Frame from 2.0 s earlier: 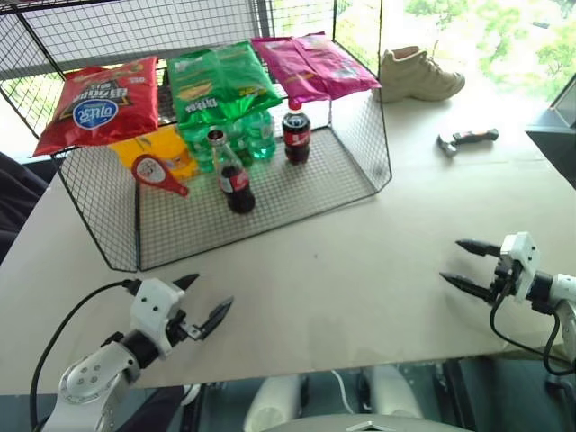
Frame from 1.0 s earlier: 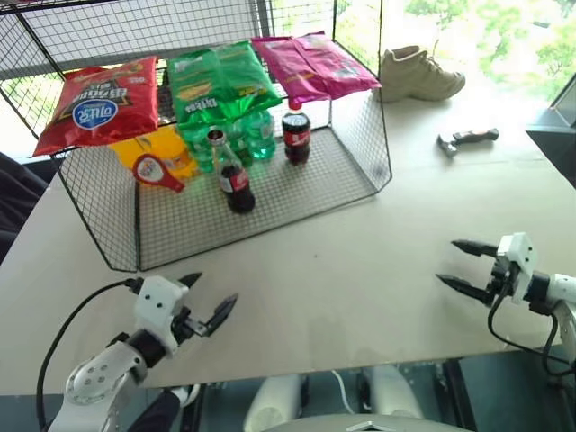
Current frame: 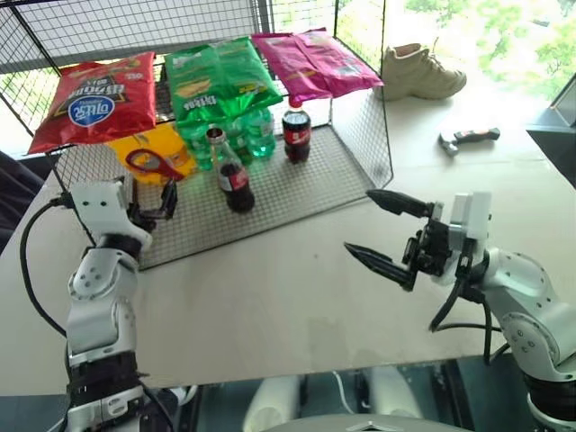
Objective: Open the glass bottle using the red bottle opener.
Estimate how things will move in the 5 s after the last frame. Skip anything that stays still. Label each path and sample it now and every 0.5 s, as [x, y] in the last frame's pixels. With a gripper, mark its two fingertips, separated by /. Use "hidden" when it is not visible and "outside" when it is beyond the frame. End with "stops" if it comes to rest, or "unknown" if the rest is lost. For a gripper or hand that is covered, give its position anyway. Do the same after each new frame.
red bottle opener: [151, 166] [150, 166] [148, 170] [144, 170] [209, 180] [292, 197] [329, 202] [372, 189] [414, 177] [430, 166] [412, 170]
left gripper: [121, 177]/[172, 178] [140, 162]/[178, 164] [148, 162]/[163, 162] [148, 163]/[157, 161] [216, 173]/[224, 170] [303, 192]/[311, 192] [314, 201]/[326, 204] [287, 198]/[310, 205] [259, 196]/[293, 206] [237, 188]/[277, 197] [227, 174]/[264, 180]
right gripper: [365, 192]/[344, 243] [368, 193]/[344, 243] [368, 195]/[344, 244] [367, 196]/[344, 245] [357, 205]/[338, 249] [330, 228]/[320, 262] [327, 231]/[319, 257] [364, 213]/[357, 229] [402, 195]/[394, 201] [417, 181]/[409, 184] [399, 184]/[392, 187]

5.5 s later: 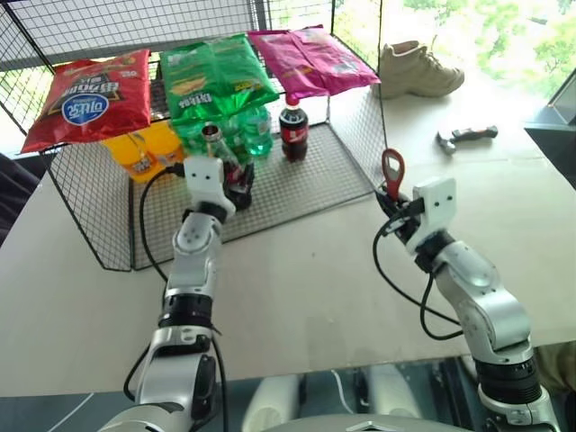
red bottle opener: [393, 175] [398, 172] [403, 167] [403, 165] [402, 165] [401, 164] [389, 164] [384, 166] [382, 167] stops
glass cola bottle: [229, 173] [258, 188] [299, 208] [310, 214] stops
red bottle cap: [210, 131] [244, 149] [290, 170] [310, 178] stops
left gripper: [216, 159]/[251, 162] [253, 173]/[284, 183] [299, 189]/[329, 208] [306, 177]/[343, 206] [311, 169]/[344, 201] [321, 170]/[340, 191] [320, 174]/[340, 194] [311, 177]/[341, 203] [307, 178]/[342, 206] [311, 182]/[338, 203] [305, 175]/[345, 208]
right gripper: [382, 186]/[374, 190] [386, 184]/[379, 187] [392, 179]/[385, 182] [392, 176]/[385, 179] [391, 176]/[384, 178] [390, 175]/[383, 177] [380, 175]/[374, 179] [376, 177]/[369, 182] [373, 178]/[366, 183] stops

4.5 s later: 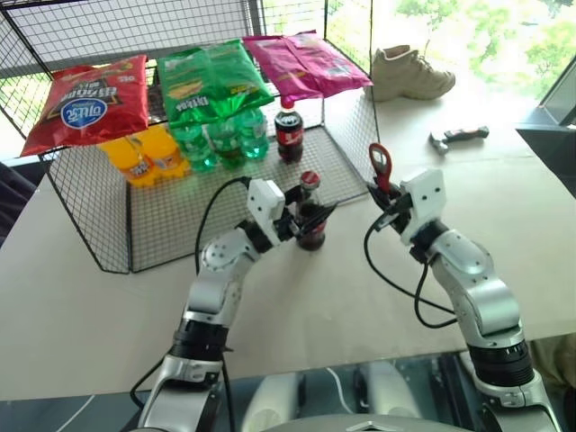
red bottle opener: [382, 167] [379, 169] [378, 170] [378, 170] [344, 157] [320, 181] [315, 183] [315, 181] [316, 176] [321, 162] [334, 146]
left gripper: [311, 182]/[338, 203] [305, 175]/[345, 208] [307, 172]/[346, 202] [315, 174]/[337, 193] [317, 175]/[337, 193] [311, 176]/[335, 194] [308, 177]/[331, 195] [310, 176]/[333, 193] [316, 174]/[340, 188] [319, 172]/[342, 186] [321, 173]/[338, 189]
right gripper: [373, 178]/[366, 183] [372, 180]/[365, 185] [372, 181]/[364, 185] [372, 181]/[364, 185] [346, 155]/[341, 163] [328, 162]/[326, 172] [320, 166]/[318, 175] [318, 161]/[317, 170] [319, 147]/[319, 156] [322, 130]/[324, 139] [337, 127]/[336, 140]

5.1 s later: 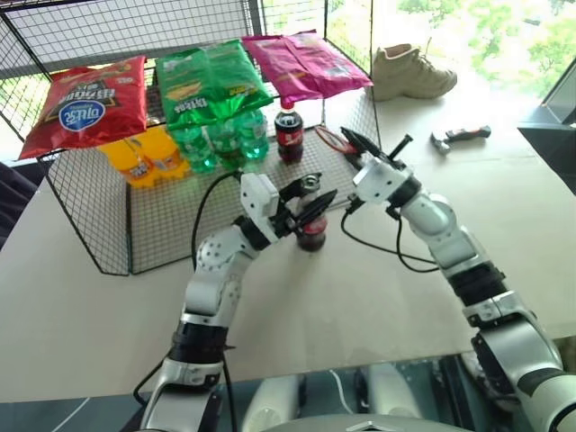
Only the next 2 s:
red bottle opener: [337, 142] [340, 150] [358, 163] [369, 213] [369, 259]
left gripper: [321, 173]/[337, 190] [305, 175]/[345, 203] [292, 199]/[320, 233] [259, 240]/[287, 269] [222, 274]/[253, 298]
right gripper: [340, 127]/[339, 140] [342, 139]/[340, 152] [362, 157]/[356, 166] [391, 193]/[374, 209] [421, 234]/[396, 261]

